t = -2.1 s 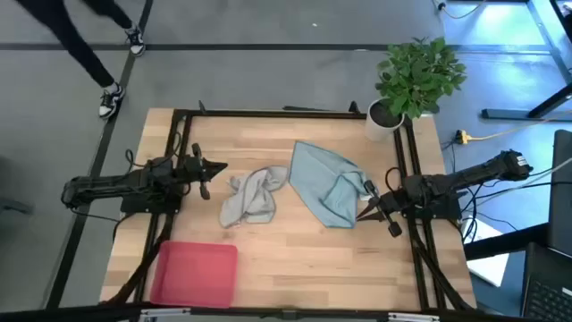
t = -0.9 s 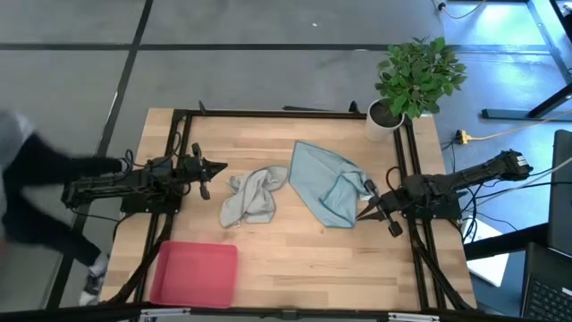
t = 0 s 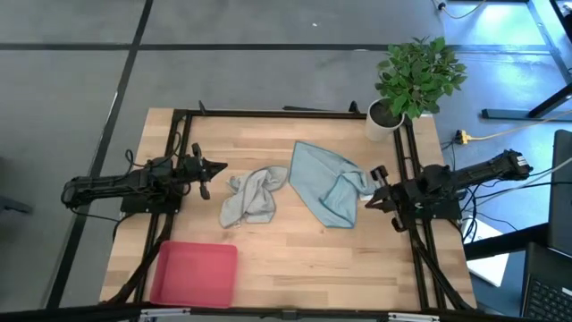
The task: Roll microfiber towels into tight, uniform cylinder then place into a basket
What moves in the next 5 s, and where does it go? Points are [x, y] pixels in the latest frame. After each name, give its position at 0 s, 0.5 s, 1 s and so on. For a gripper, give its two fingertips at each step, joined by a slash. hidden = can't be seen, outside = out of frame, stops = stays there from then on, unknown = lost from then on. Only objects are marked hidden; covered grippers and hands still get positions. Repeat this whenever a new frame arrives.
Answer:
robot's right gripper: [367, 207]/[367, 206] [380, 196]/[380, 196] [372, 183]/[372, 183] [359, 185]/[359, 185] [363, 200]/[363, 200] [362, 201]/[365, 197] [368, 190]/[376, 186] [369, 189]/[377, 186] [367, 192]/[375, 188] [370, 187]/[373, 185] [372, 181]/[372, 181]

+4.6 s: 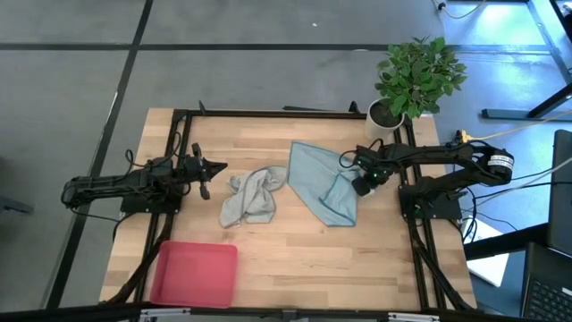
robot's left gripper: [228, 165]/[228, 165] [228, 165]/[228, 165] [228, 165]/[228, 165] [228, 165]/[228, 165] [228, 165]/[228, 165] [228, 165]/[228, 165] [228, 165]/[228, 165] [227, 164]/[227, 164] [222, 142]/[222, 142] [252, 137]/[252, 137] [263, 136]/[263, 137]
robot's right gripper: [371, 185]/[373, 184] [372, 181]/[372, 181] [373, 176]/[373, 176] [368, 174]/[368, 174] [351, 160]/[351, 160] [355, 151]/[356, 150] [353, 151]/[354, 151] stops

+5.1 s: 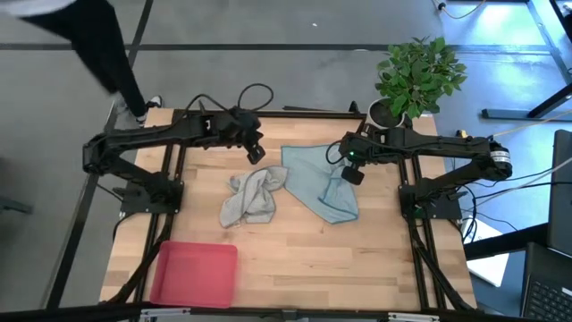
blue microfiber towel: [324, 180] [324, 180] [324, 180] [324, 180] [324, 180] [324, 180] [324, 181] [324, 182] [324, 182] [327, 190] [330, 197]
robot's left gripper: [263, 135]/[263, 136] [266, 136]/[269, 139] [281, 131]/[284, 134] [283, 141]/[286, 144] [284, 146]/[286, 148] [278, 146]/[281, 148] [279, 138]/[281, 140] [273, 144]/[275, 147] [282, 169]/[283, 173] [292, 169]/[293, 173] [299, 167]/[300, 171]
robot's right gripper: [350, 154]/[350, 153] [348, 153]/[348, 153] [347, 153]/[347, 152] [347, 153]/[347, 152] [346, 153]/[346, 152] [346, 152]/[346, 152] [343, 151]/[343, 150] [342, 152]/[342, 151] [356, 175]/[356, 174] [367, 197]/[367, 197] [370, 208]/[371, 207]

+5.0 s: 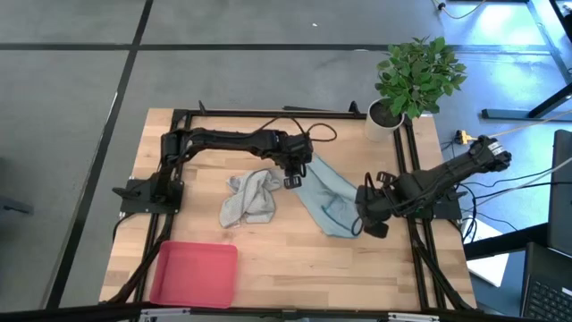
blue microfiber towel: [330, 197] [333, 203] [336, 209] [340, 215] [340, 229] [339, 229] [337, 227] stops
robot's left gripper: [299, 167]/[300, 171] [320, 180]/[320, 184] [334, 178]/[335, 182] [317, 182]/[318, 186] [307, 206]/[307, 210] [313, 193]/[313, 198] [311, 181]/[311, 186] [311, 172]/[312, 177] [311, 175]/[311, 180] [308, 179]/[308, 179] [306, 181]/[306, 181]
robot's right gripper: [370, 208]/[371, 207] [378, 224]/[378, 223] [380, 230]/[380, 229] [380, 229]/[380, 229] [378, 221]/[378, 220] [378, 220]/[378, 220] [377, 219]/[377, 218] [376, 218]/[376, 217] [376, 218]/[376, 217] [374, 215]/[374, 215] [374, 212]/[374, 211]

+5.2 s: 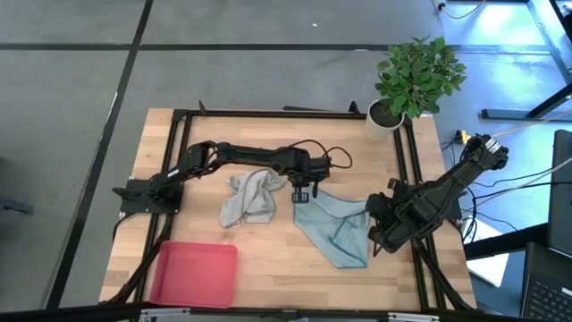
blue microfiber towel: [334, 225] [329, 212] [324, 190] [324, 184] [324, 182] [320, 172] [318, 153] [320, 140] [323, 140] [324, 161] [324, 176]
robot's left gripper: [304, 181]/[304, 181] [295, 174]/[295, 174] [287, 155]/[287, 155] [287, 152]/[287, 152] [284, 153]/[284, 153] [275, 140]/[275, 140] [266, 111]/[266, 111] [270, 90]/[270, 90] [280, 110]/[280, 110] [277, 146]/[277, 146] [276, 177]/[276, 177]
robot's right gripper: [373, 207]/[373, 206] [374, 187]/[374, 186] [371, 174]/[371, 173] [367, 162]/[367, 161] [366, 160]/[366, 160] [366, 153]/[366, 152] [369, 137]/[370, 136] [379, 113]/[380, 112] [375, 127]/[376, 127] [377, 159]/[378, 159] [380, 185]/[380, 184]

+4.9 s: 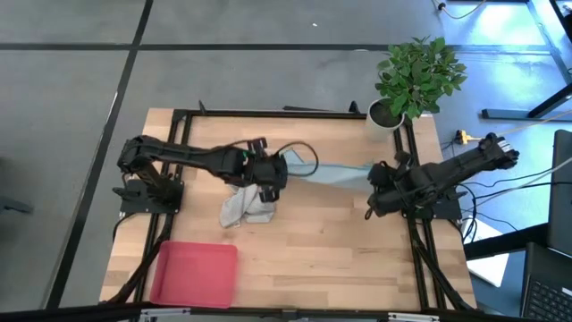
blue microfiber towel: [324, 173] [322, 187] [321, 204] [321, 214] [327, 199] [327, 174] [326, 159] [328, 143] [329, 142] [324, 175] [321, 183]
robot's left gripper: [276, 167]/[276, 167] [275, 205]/[275, 205] [267, 238]/[267, 238] [267, 246]/[267, 246] [288, 190]/[288, 190] [286, 146]/[286, 146] [283, 125]/[283, 125] [278, 89]/[278, 89] [282, 125]/[282, 125] [276, 177]/[276, 177] [273, 215]/[273, 215]
robot's right gripper: [379, 176]/[380, 176] [373, 207]/[373, 206] [368, 236]/[368, 235] [373, 237]/[373, 237] [372, 189]/[372, 189] [377, 149]/[378, 149] [378, 144]/[378, 143] [386, 117]/[386, 117] [377, 140]/[378, 140] [375, 177]/[375, 176] [371, 212]/[371, 212]

